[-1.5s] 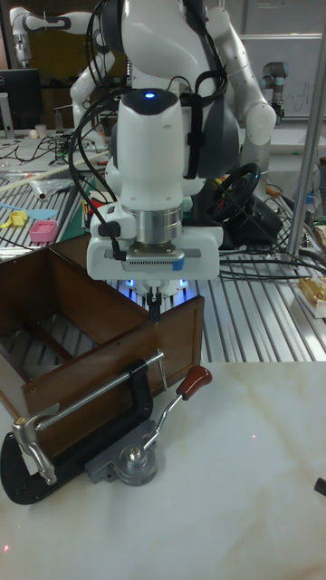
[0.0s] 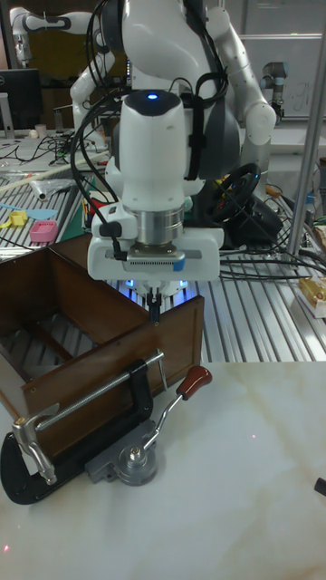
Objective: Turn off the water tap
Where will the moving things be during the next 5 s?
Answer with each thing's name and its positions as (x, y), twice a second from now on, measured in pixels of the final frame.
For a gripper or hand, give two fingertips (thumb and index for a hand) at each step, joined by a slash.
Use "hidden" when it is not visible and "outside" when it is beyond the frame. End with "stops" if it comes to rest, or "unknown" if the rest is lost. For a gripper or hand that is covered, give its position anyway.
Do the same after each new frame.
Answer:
robot gripper: (152, 321)/(157, 321) (152, 321)/(157, 321) (152, 321)/(157, 321) (152, 321)/(157, 321) (152, 321)/(157, 321) (152, 324)/(157, 324) (148, 331)/(153, 331) (138, 342)/(143, 342) (130, 351)/(136, 351) (122, 363)/(127, 363) (113, 374)/(119, 374)

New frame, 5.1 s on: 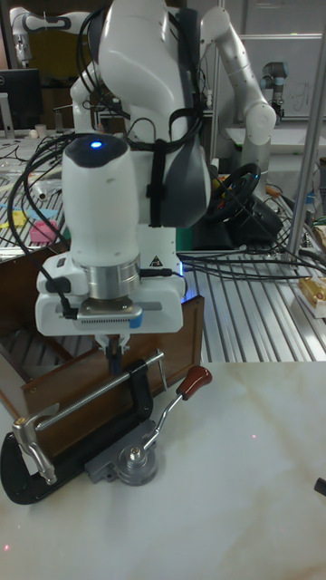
robot gripper: (113, 374)/(119, 374) (111, 376)/(117, 376) (109, 378)/(115, 378) (102, 378)/(107, 379) (93, 379)/(98, 381) (83, 386)/(89, 388) (74, 393)/(79, 395) (67, 397)/(72, 400) (61, 400)/(66, 403) (58, 402)/(63, 405) (58, 402)/(63, 404)

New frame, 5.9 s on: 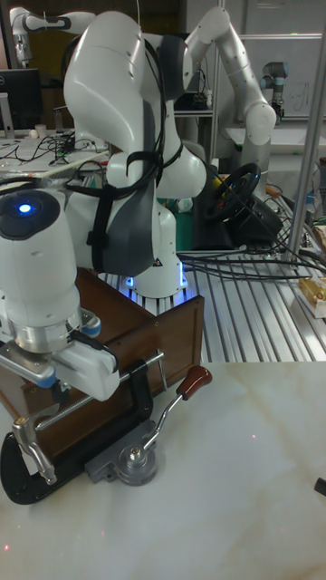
robot gripper: (59, 402)/(63, 404) (56, 403)/(61, 405) (54, 404)/(59, 407) stops

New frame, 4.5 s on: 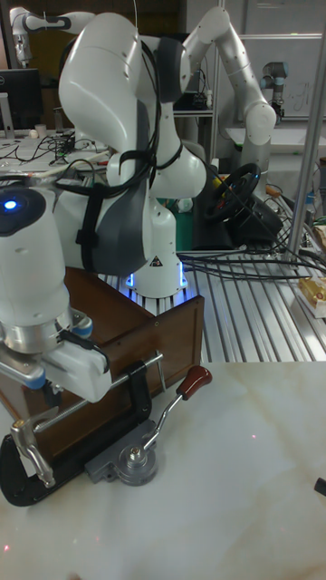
robot gripper: (51, 405)/(56, 408) (52, 404)/(57, 407) (53, 401)/(58, 403) (52, 400)/(57, 402) (48, 408)/(53, 411) (49, 408)/(54, 411) (56, 399)/(60, 401) (54, 399)/(59, 402) (52, 400)/(57, 403) stops

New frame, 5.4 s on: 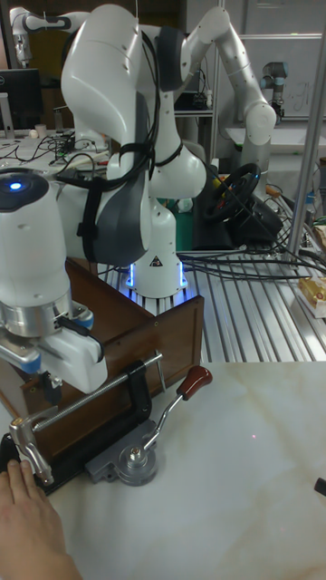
robot gripper: (51, 402)/(56, 404) (49, 405)/(54, 408) (47, 409)/(52, 412) (45, 412)/(50, 415) (47, 412)/(51, 415) (49, 412)/(53, 415) stops

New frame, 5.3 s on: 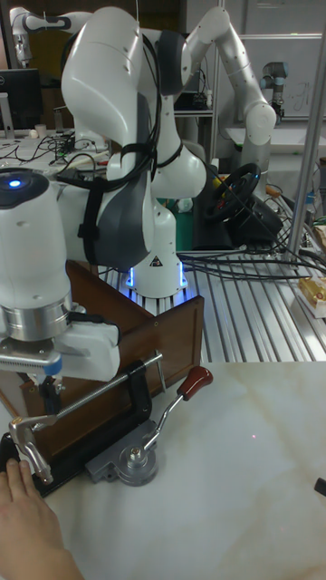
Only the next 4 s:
robot gripper: (50, 413)/(56, 415) (47, 422)/(53, 423) (44, 430)/(49, 432) (41, 437)/(46, 439) (39, 441)/(44, 443) (36, 445)/(42, 447) (36, 448)/(42, 450) (51, 443)/(56, 446) (60, 441)/(65, 443)
human hand: (0, 529)/(3, 473) (0, 529)/(3, 474) (0, 529)/(3, 474) (0, 530)/(3, 475) (0, 531)/(4, 478) (0, 533)/(6, 479) (1, 539)/(8, 486) (7, 564)/(13, 518) (10, 578)/(17, 537)

